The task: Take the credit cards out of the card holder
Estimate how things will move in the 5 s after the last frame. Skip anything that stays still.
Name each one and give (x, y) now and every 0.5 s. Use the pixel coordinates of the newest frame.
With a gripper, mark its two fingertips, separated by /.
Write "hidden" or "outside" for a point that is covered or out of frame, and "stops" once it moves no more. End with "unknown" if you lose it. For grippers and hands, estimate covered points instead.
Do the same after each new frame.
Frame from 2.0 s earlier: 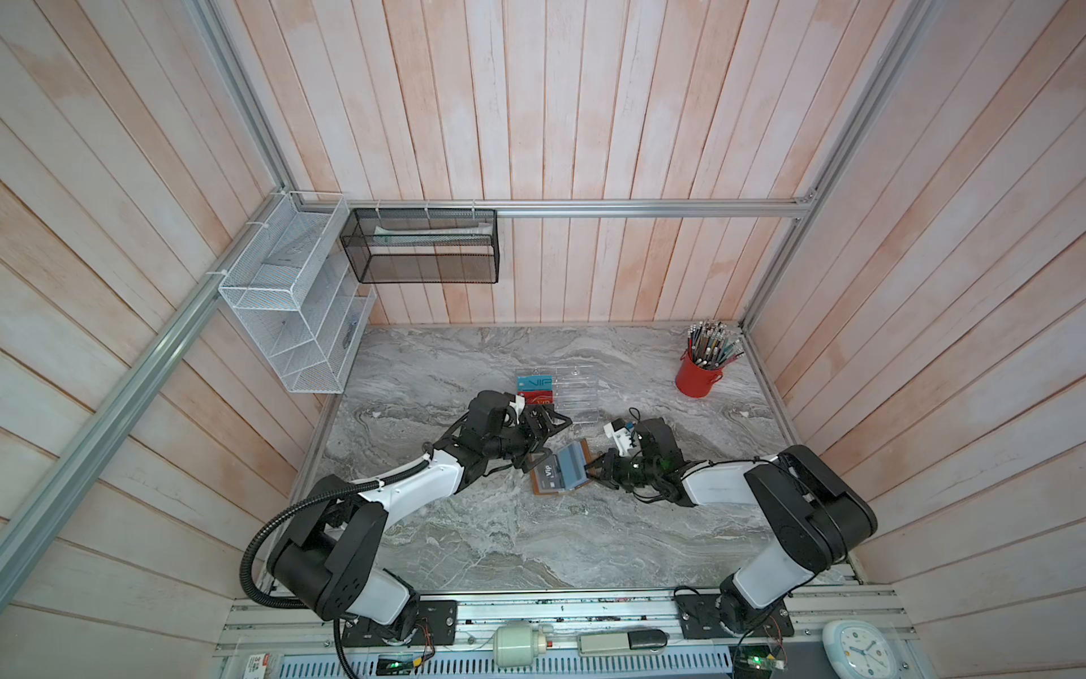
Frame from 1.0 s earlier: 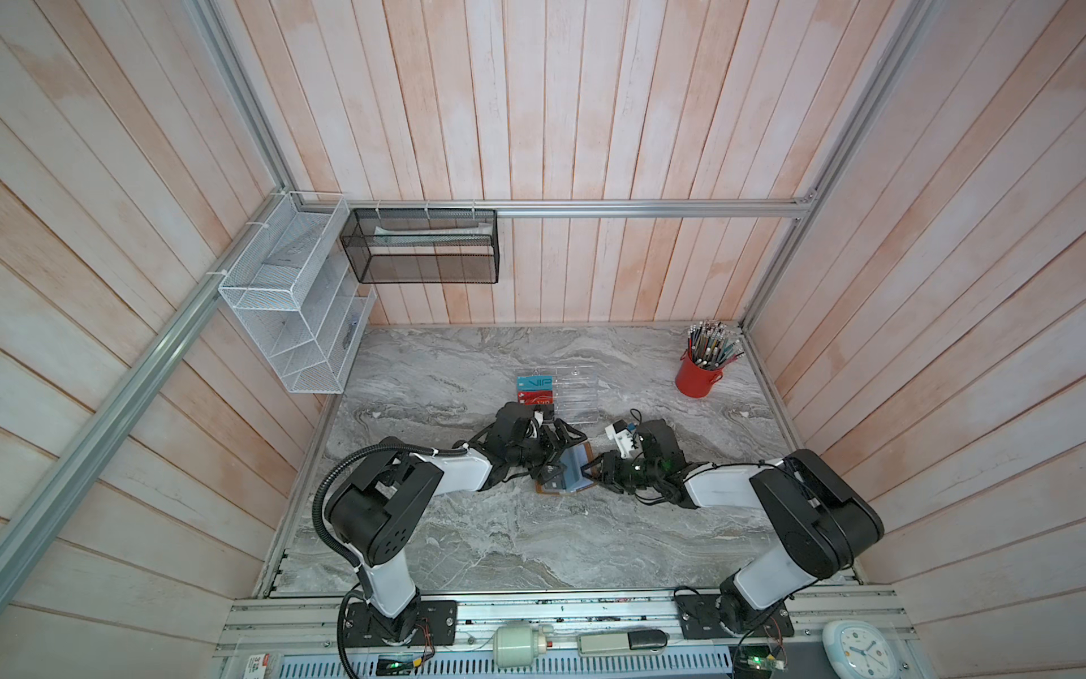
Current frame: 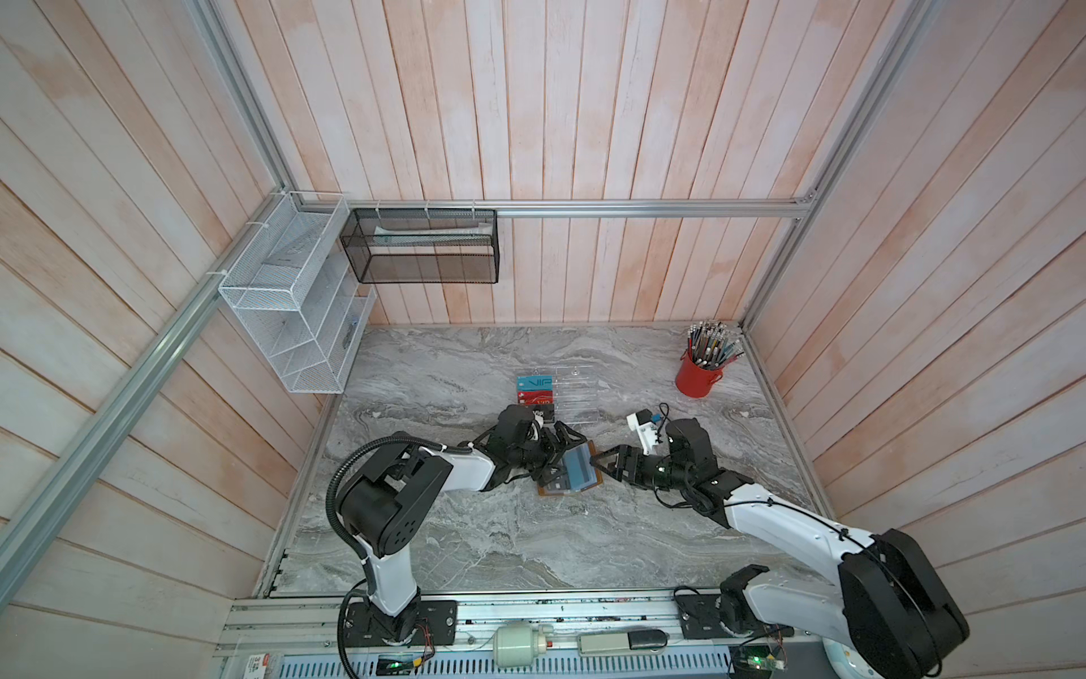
robot's left gripper: (566, 468)/(586, 440) (567, 469)/(585, 439) (564, 468)/(582, 439) (557, 468)/(573, 438) (546, 471)/(562, 440) (539, 483)/(556, 451) (535, 478)/(553, 447) (536, 472)/(554, 442) stops
robot's right gripper: (592, 460)/(608, 467) (582, 471)/(596, 476) (571, 468)/(585, 474) (569, 468)/(580, 473) (569, 469)/(579, 475) (571, 468)/(580, 474) (568, 469)/(577, 473) (561, 475)/(568, 478) stops

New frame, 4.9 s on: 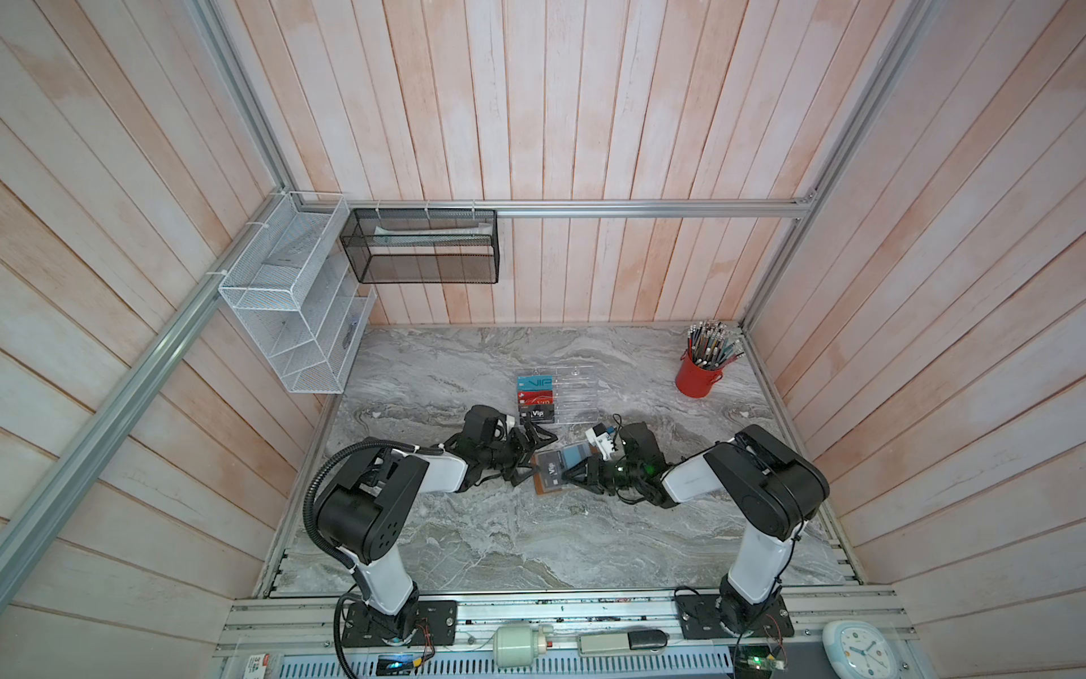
black credit card: (551, 470) (551, 469) (551, 469) (557, 465) (564, 463) (568, 457) (572, 449) (572, 438) (570, 431) stops
robot's left gripper: (538, 468)/(556, 439) (538, 467)/(555, 438) (538, 466)/(555, 438) (538, 466)/(555, 438) (538, 466)/(555, 438) (538, 465)/(556, 438) (535, 463)/(556, 438) (542, 441)/(561, 422) (550, 437)/(564, 425) (561, 430)/(567, 426) (561, 431)/(565, 428)
robot's right gripper: (563, 476)/(566, 479) (563, 477)/(564, 478) (564, 477)/(565, 477) (569, 473)/(569, 474) (574, 470)/(574, 470) (579, 466)/(579, 466) (583, 461)/(583, 461) (583, 450)/(583, 451) stops

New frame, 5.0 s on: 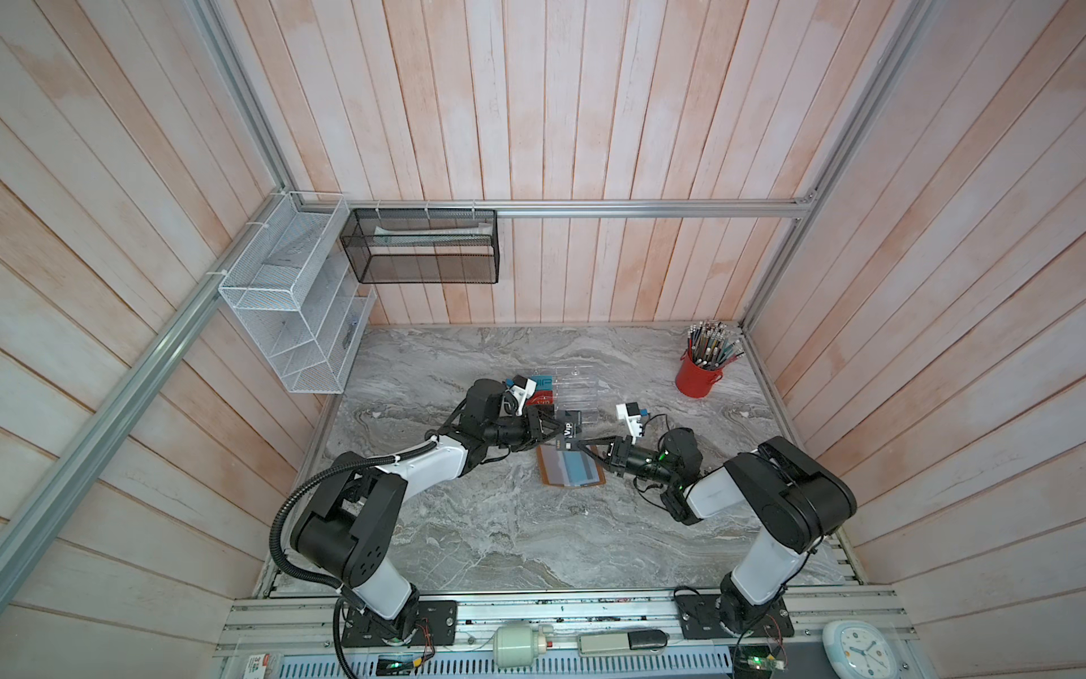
black credit card: (568, 429) (568, 431) (570, 436) (565, 409) (536, 396) hidden hidden hidden hidden hidden hidden
robot's left gripper: (561, 431)/(565, 428) (563, 432)/(564, 431) (565, 435)/(565, 435) (561, 408)/(562, 408) (536, 394)/(537, 395) (528, 390)/(528, 391) (538, 395)/(538, 396) (535, 409)/(535, 409) stops
robot's right gripper: (579, 444)/(579, 445) (579, 446)/(579, 447) (578, 443)/(579, 448) (588, 437)/(591, 444) (593, 441)/(604, 447) (592, 428)/(612, 429) stops

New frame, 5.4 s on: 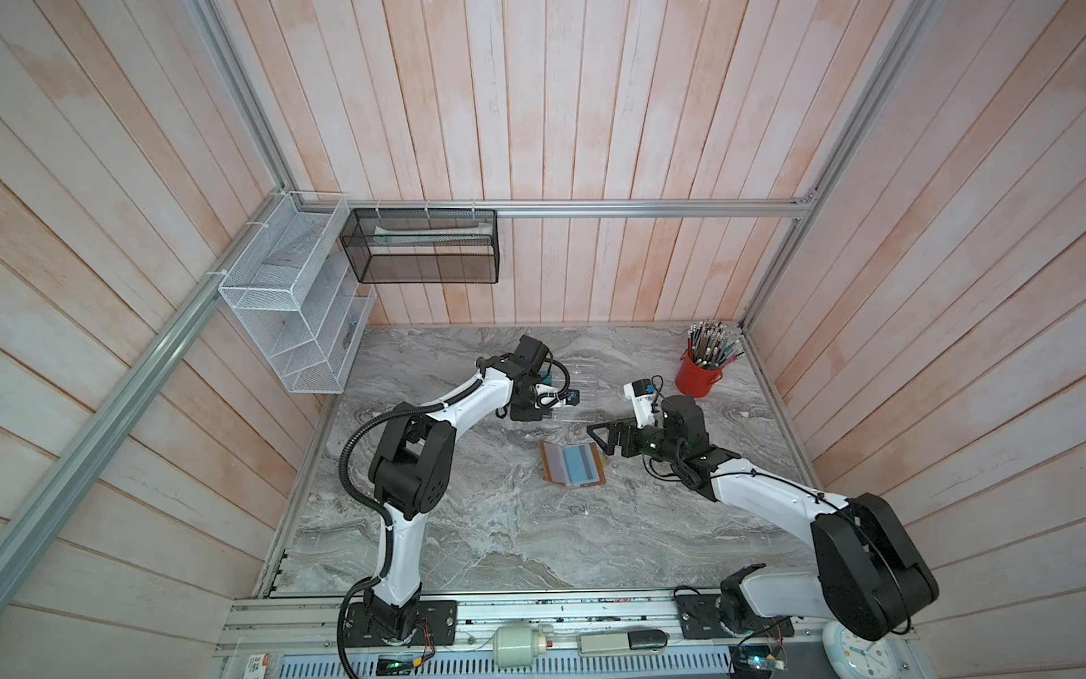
robot's left gripper: (537, 407)/(537, 408) (536, 399)/(536, 411) (535, 370)/(539, 409) (519, 332)/(544, 369) (504, 341)/(546, 360) (547, 412)/(578, 404) (563, 438)/(591, 422) (558, 456)/(585, 437) (550, 465)/(576, 446) stops
robot's right gripper: (588, 428)/(615, 424) (588, 429)/(614, 424) (588, 429)/(614, 426) (588, 430)/(615, 428) (571, 447)/(597, 444) (572, 467)/(596, 469) (574, 463)/(596, 469) (574, 465)/(596, 473) (573, 464)/(595, 473) (573, 465)/(594, 474) (565, 462)/(585, 469)

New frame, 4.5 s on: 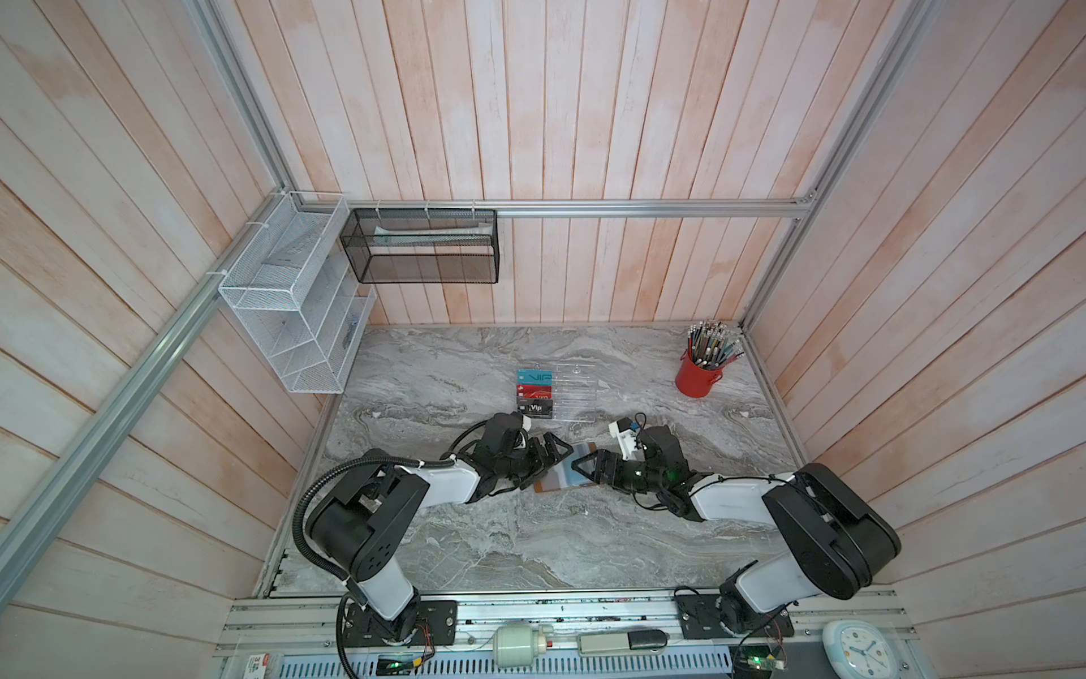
robot's left gripper: (547, 470)/(572, 450) (546, 470)/(570, 449) (538, 469)/(559, 446) (535, 469)/(554, 445) (528, 462)/(545, 436) (520, 460)/(536, 433) (529, 461)/(545, 433) stops
robot's right gripper: (573, 465)/(594, 474) (565, 462)/(585, 469) (552, 460)/(568, 465) (541, 461)/(555, 466) (531, 466)/(546, 472) (536, 463)/(550, 469) (545, 462)/(560, 470) (548, 465)/(561, 472) (545, 465)/(557, 471) stops

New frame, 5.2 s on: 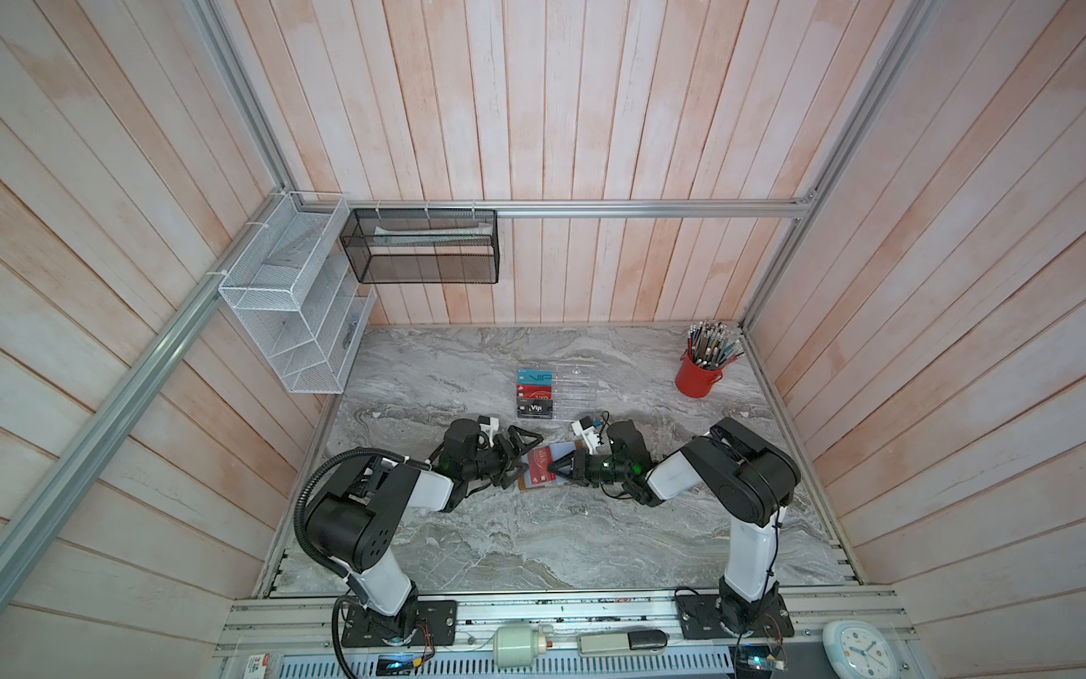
red credit card: (540, 465) (540, 463) (545, 462) (551, 457) (557, 449) (558, 439) stops
robot's left gripper: (528, 465)/(542, 439) (527, 465)/(541, 438) (527, 465)/(541, 439) (524, 465)/(541, 440) (526, 444)/(548, 425) (532, 434)/(556, 423) (543, 425)/(560, 422) (551, 426)/(561, 425) (555, 426)/(560, 426) stops
robot's right gripper: (548, 468)/(551, 470) (550, 467)/(550, 467) (555, 466)/(555, 466) (560, 462)/(561, 462) (567, 453)/(567, 453) (570, 443)/(570, 444) (569, 438)/(569, 439) stops

